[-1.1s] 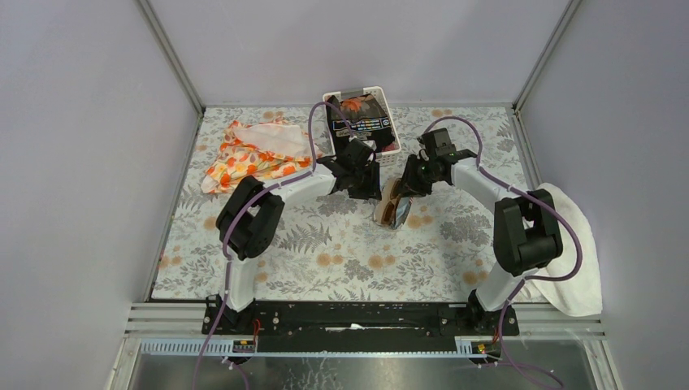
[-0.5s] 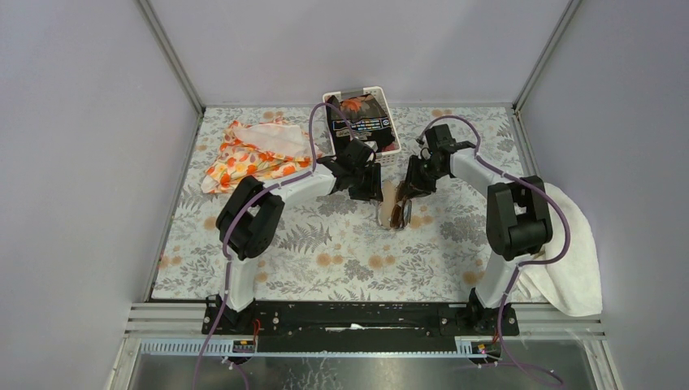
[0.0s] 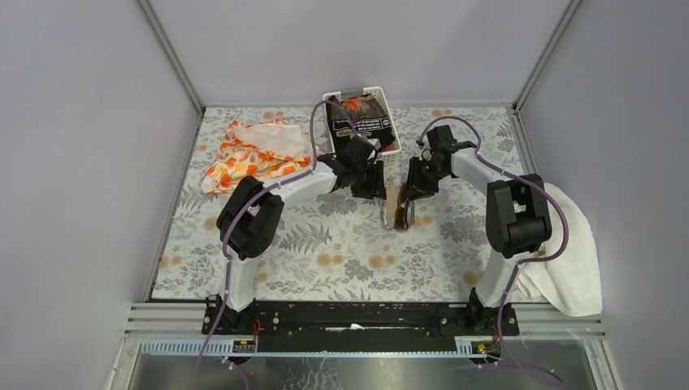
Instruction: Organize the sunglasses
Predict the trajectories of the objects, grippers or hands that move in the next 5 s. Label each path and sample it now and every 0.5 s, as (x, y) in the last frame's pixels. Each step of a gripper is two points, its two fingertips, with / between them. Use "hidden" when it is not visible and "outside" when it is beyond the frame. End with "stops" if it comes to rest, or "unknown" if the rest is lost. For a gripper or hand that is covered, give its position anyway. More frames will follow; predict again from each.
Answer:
patterned glasses case: (398, 207) (404, 208) (405, 208) (401, 207) (401, 207) (401, 207) (401, 207) (401, 207) (403, 207) (407, 205) (415, 207)
robot's left gripper: (372, 196)/(384, 196) (381, 194)/(391, 194) (383, 193)/(393, 193) (385, 194)/(394, 194) (385, 194)/(395, 195) (379, 195)/(388, 195) (383, 200)/(389, 199) (385, 201)/(390, 201) (386, 202)/(390, 201) (392, 199)/(396, 199) (410, 202)/(413, 202)
robot's right gripper: (404, 197)/(410, 198) (404, 199)/(411, 200) (407, 199)/(411, 200) (411, 195)/(417, 196) (420, 204)/(426, 206) (419, 197)/(424, 201) (417, 198)/(420, 201) (416, 200)/(418, 202) (416, 199)/(418, 200) stops

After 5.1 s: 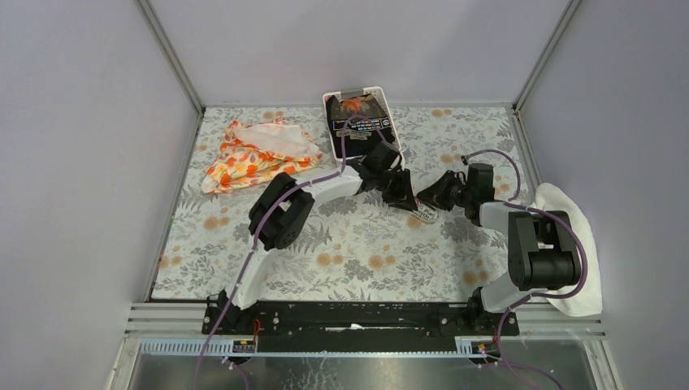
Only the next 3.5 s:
patterned glasses case: (417, 208) (416, 209) (416, 208) (416, 207) (441, 199) (481, 189) hidden hidden
robot's left gripper: (411, 206)/(414, 205) (409, 198)/(414, 197) (371, 203)/(379, 204) (360, 214)/(368, 214) (359, 214)/(368, 214) (357, 213)/(366, 214) (357, 179)/(369, 181) (338, 170)/(351, 172)
robot's right gripper: (417, 195)/(418, 195) (417, 200)/(423, 204) (415, 188)/(437, 195) (407, 209)/(429, 208) (434, 195)/(444, 199) (472, 179)/(487, 200) (458, 151)/(484, 167) (416, 192)/(444, 197)

